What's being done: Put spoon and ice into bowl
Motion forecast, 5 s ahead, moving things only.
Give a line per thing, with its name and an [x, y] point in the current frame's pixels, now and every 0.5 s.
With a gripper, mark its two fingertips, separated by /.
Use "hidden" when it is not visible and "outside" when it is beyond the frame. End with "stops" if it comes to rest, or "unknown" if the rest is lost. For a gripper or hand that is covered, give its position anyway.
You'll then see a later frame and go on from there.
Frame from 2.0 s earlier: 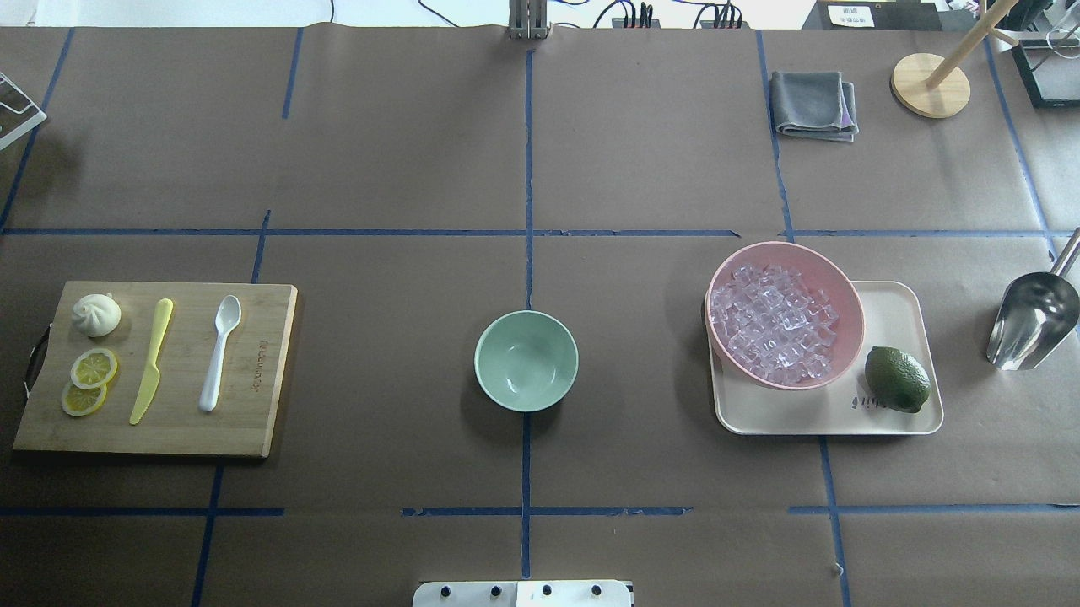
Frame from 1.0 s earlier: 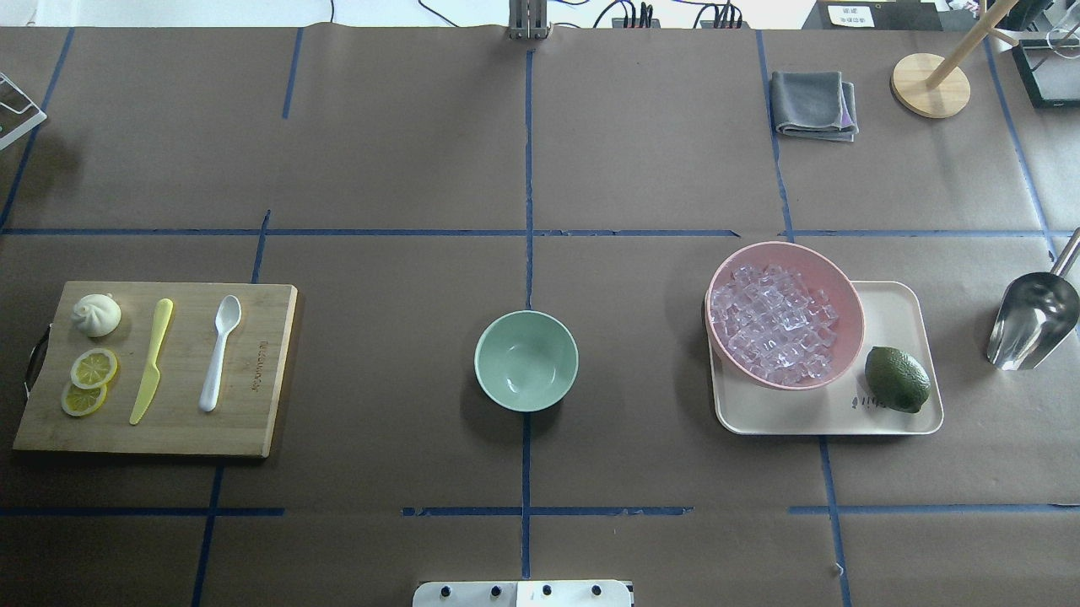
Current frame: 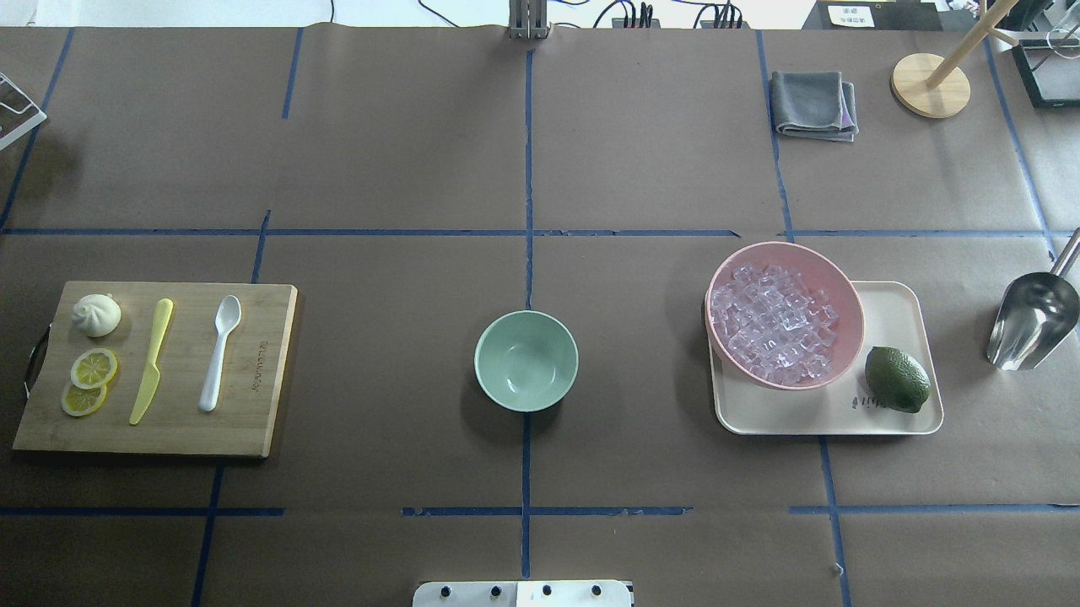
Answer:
robot's left gripper: outside outside [10, 248]/[80, 249] [116, 299]/[183, 297] [166, 327]/[229, 329] [182, 336]/[241, 338] [186, 337]/[243, 340] [192, 342]/[244, 344] [199, 345]/[240, 347] [213, 347]/[224, 348] [214, 345]/[224, 346]

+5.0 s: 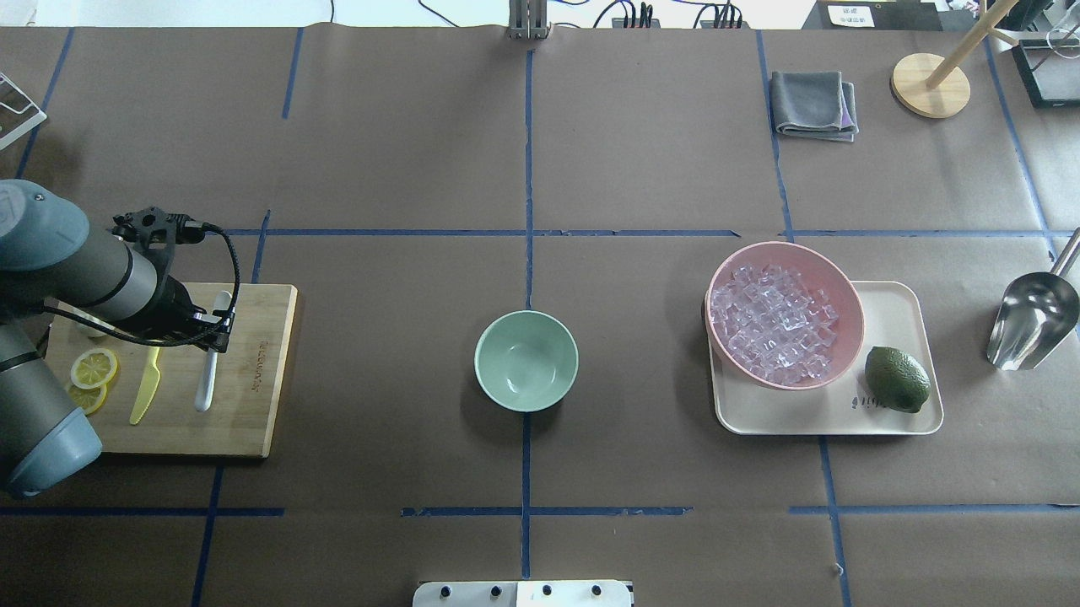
white plastic spoon: [213, 349] [267, 339] [379, 378] [464, 396] [504, 396] [524, 386] [531, 381] stops
robot's left gripper: [214, 345]/[224, 345] [268, 333]/[279, 332] [384, 373]/[395, 371] [461, 399]/[473, 397] [501, 388]/[512, 387] [516, 382]/[527, 381] [495, 376]/[554, 367] [438, 348]/[510, 340] [322, 345]/[398, 341] [258, 339]/[338, 341] [251, 338]/[331, 340]
robot's right gripper: outside outside [1057, 200]/outside [953, 206]/[1022, 219] [888, 230]/[958, 239] [845, 243]/[914, 252] [813, 256]/[883, 263] [789, 284]/[858, 285] [773, 296]/[841, 295] [768, 316]/[830, 311] [767, 319]/[822, 314]

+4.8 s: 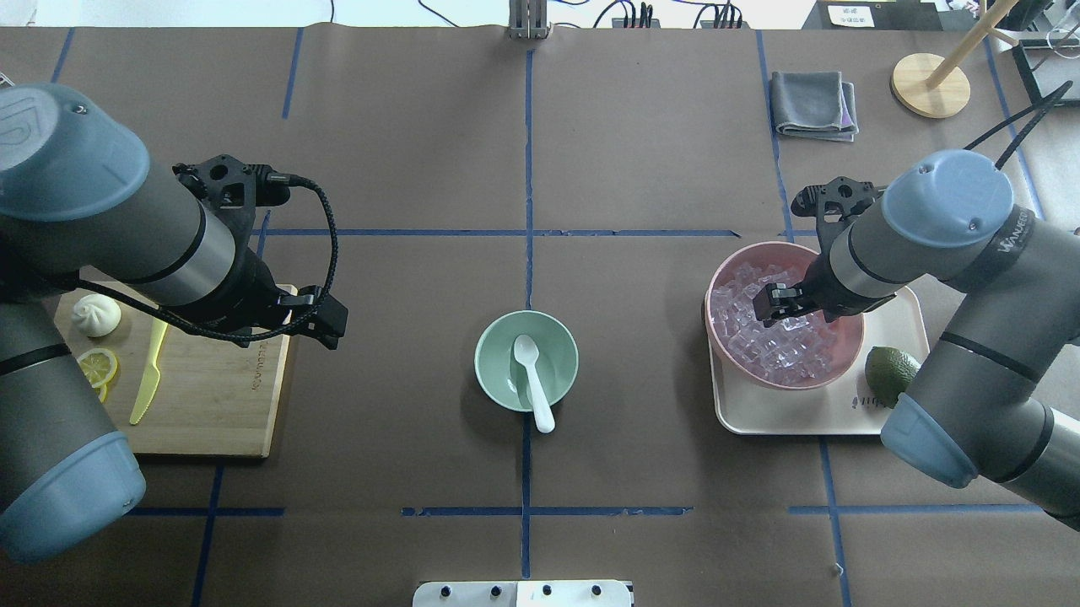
clear ice cube: [785, 312] [785, 312] [786, 307] [788, 302] hidden hidden hidden hidden [526, 349] stops
robot's left gripper: [252, 338]/[332, 341] [251, 338]/[331, 340] [250, 338]/[330, 340] [249, 336]/[329, 338] [189, 313]/[269, 320] [35, 264]/[114, 286] outside outside outside outside outside
robot's right gripper: [768, 319]/[825, 315] [769, 319]/[820, 315] [775, 320]/[812, 317] [786, 310]/[805, 308] [735, 282]/[756, 281] [644, 303]/[665, 302] [550, 334]/[570, 333] [519, 341]/[552, 338] [527, 301]/[599, 297] [703, 221]/[777, 212] [942, 178]/[1015, 161]

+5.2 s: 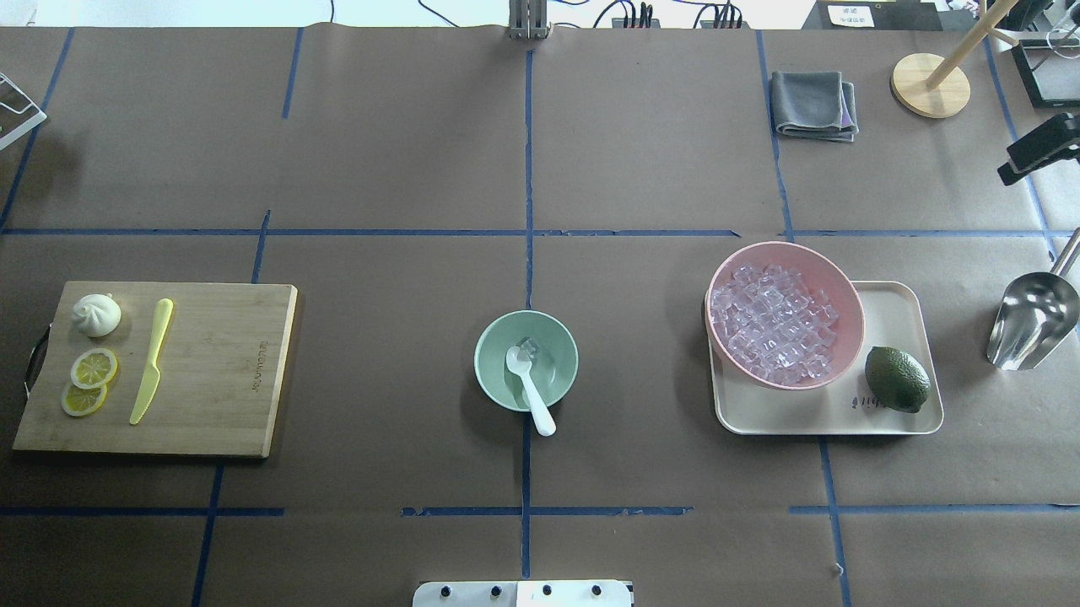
robot's right gripper: [1008, 179]/[1078, 162] outside outside outside outside outside outside outside stops

